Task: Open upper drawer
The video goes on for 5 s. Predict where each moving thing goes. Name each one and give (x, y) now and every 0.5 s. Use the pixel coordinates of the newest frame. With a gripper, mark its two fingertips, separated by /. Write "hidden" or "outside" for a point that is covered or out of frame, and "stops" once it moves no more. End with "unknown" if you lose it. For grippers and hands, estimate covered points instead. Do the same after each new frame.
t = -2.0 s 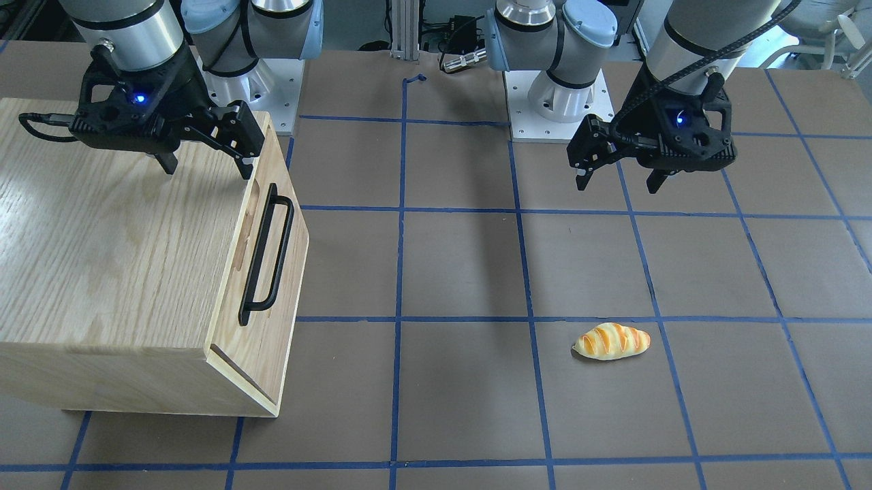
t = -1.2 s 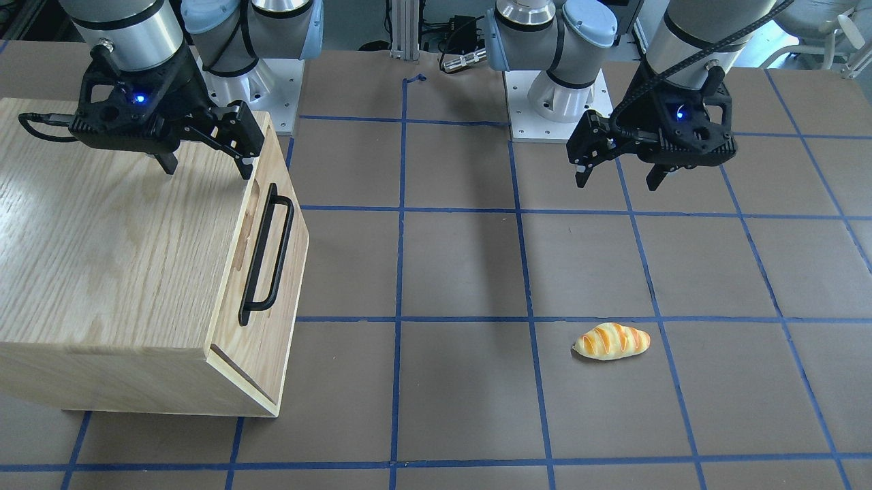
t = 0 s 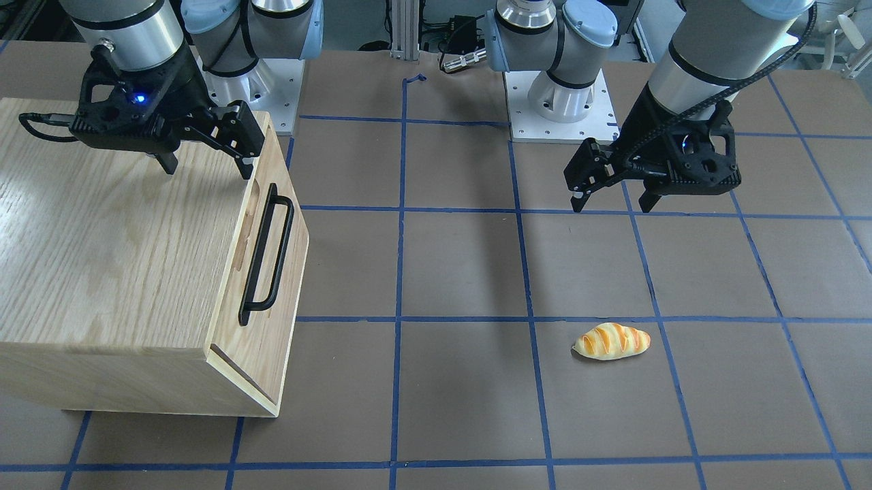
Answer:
robot's left gripper: (639, 206)/(577, 206) (598, 222)/(535, 222) (526, 233)/(464, 231) (476, 243)/(414, 238) (427, 254)/(366, 248) (391, 257)/(330, 252) (364, 256)/(302, 252) (347, 250)/(283, 246) (340, 247)/(277, 244) stops

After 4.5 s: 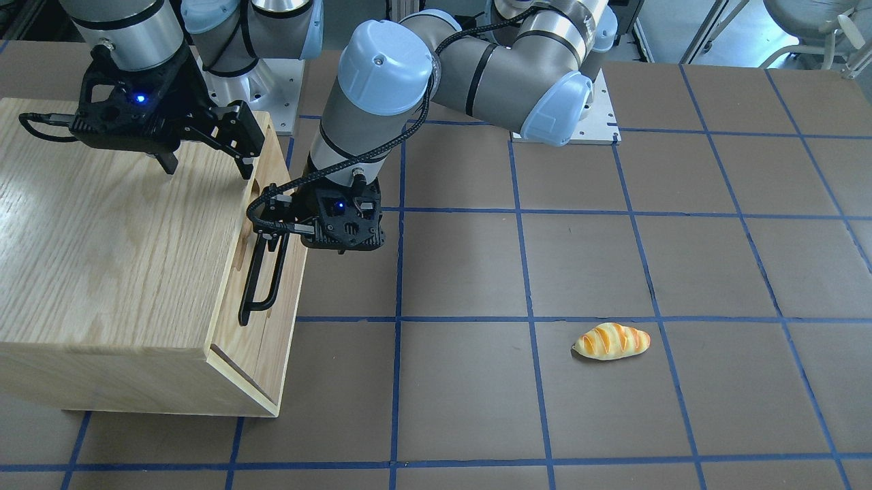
wooden upper drawer with black handle: (136, 250) (136, 250) (136, 250) (138, 250) (142, 250) (147, 250) (154, 250) (165, 251) (178, 252) (188, 252) (195, 252)
robot's left gripper: (338, 247)/(275, 246) (339, 250)/(277, 249) (339, 252)/(278, 251) (341, 254)/(279, 254) (346, 258)/(283, 258) (352, 260)/(289, 261) (358, 264)/(295, 265) (366, 263)/(302, 264) (385, 268)/(321, 270) (405, 277)/(341, 279) (423, 280)/(359, 284)

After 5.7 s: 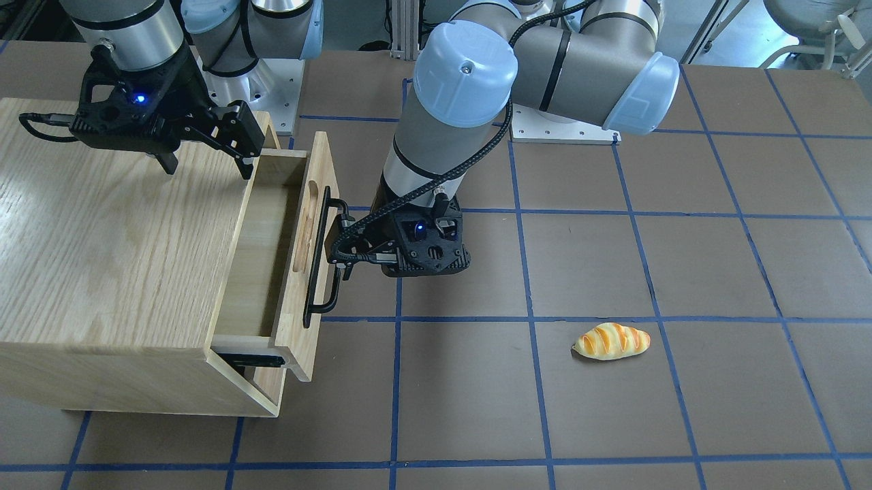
wooden upper drawer with black handle: (195, 252) (196, 252) (198, 252) (200, 252) (204, 252) (208, 252) (216, 252) (232, 253) (246, 253) (254, 253) (258, 253)
robot's left gripper: (412, 270)/(349, 274) (402, 269)/(339, 272) (402, 272)/(340, 277) (401, 268)/(338, 272) (399, 270)/(337, 275) (404, 274)/(342, 279) (417, 279)/(354, 285) (435, 285)/(373, 292) (444, 287)/(382, 295) (456, 290)/(394, 297) (458, 290)/(397, 297)

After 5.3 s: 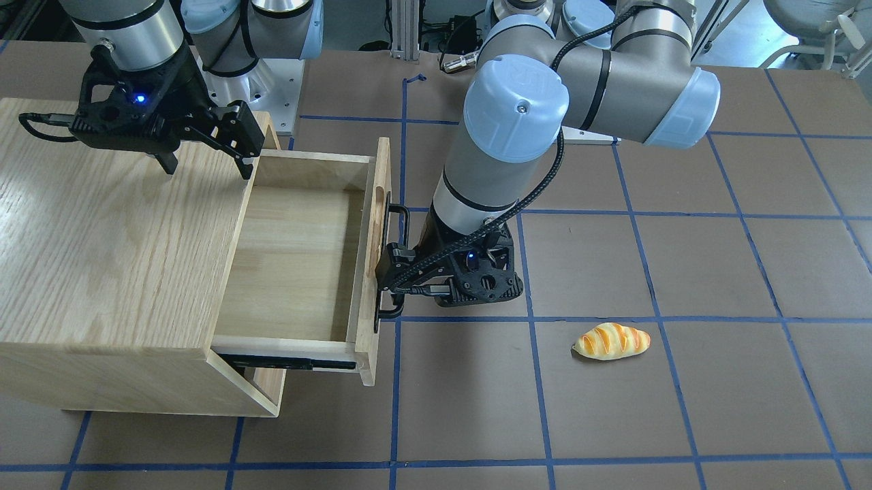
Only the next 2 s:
robot's left gripper: (461, 291)/(399, 299) (469, 290)/(407, 299) (481, 258)/(416, 267) (560, 238)/(490, 241) (646, 219)/(576, 215)

